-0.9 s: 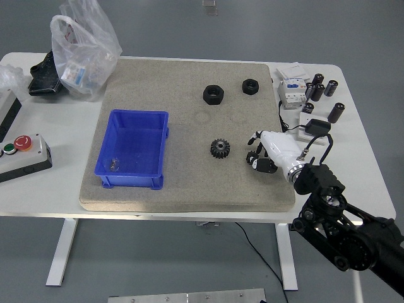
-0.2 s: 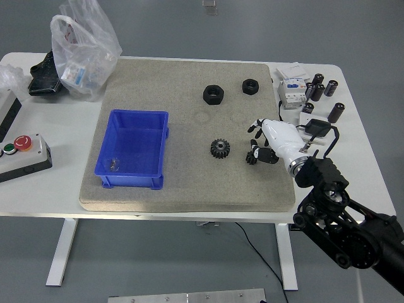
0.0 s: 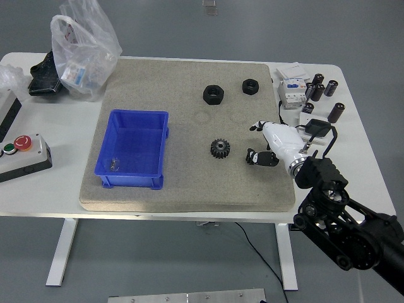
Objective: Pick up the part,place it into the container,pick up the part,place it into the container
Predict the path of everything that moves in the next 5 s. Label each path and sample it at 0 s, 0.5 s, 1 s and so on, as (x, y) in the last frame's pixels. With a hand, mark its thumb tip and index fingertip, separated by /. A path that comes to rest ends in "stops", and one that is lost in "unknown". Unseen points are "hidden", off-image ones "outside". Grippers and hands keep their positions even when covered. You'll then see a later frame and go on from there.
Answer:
small black gear: (252, 158) (252, 157) (252, 158) (246, 153) (194, 138) (146, 155) (140, 159) (150, 165) (155, 167) stops
white five-fingered robot hand: (248, 150)/(250, 129) (241, 163)/(253, 140) (246, 163)/(250, 149) (241, 157)/(242, 146) (190, 145)/(188, 132) (145, 162)/(140, 149) (138, 166)/(133, 154) (157, 157)/(152, 125) (199, 139)/(204, 101) (207, 163)/(214, 124) (212, 156)/(212, 140)

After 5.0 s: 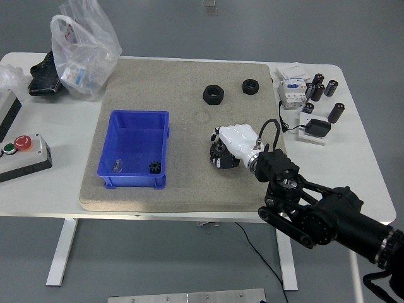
large black gear: (219, 150) (210, 143) (168, 145) (140, 149) (129, 161) stops
white five-fingered robot hand: (212, 156)/(212, 140) (201, 150)/(202, 133) (162, 154)/(158, 134) (136, 160)/(129, 138) (135, 163)/(123, 129) (168, 128)/(170, 91) (232, 105)/(237, 87) (294, 92)/(288, 87) (303, 102)/(290, 101) (300, 102)/(287, 101) (306, 100)/(293, 99)

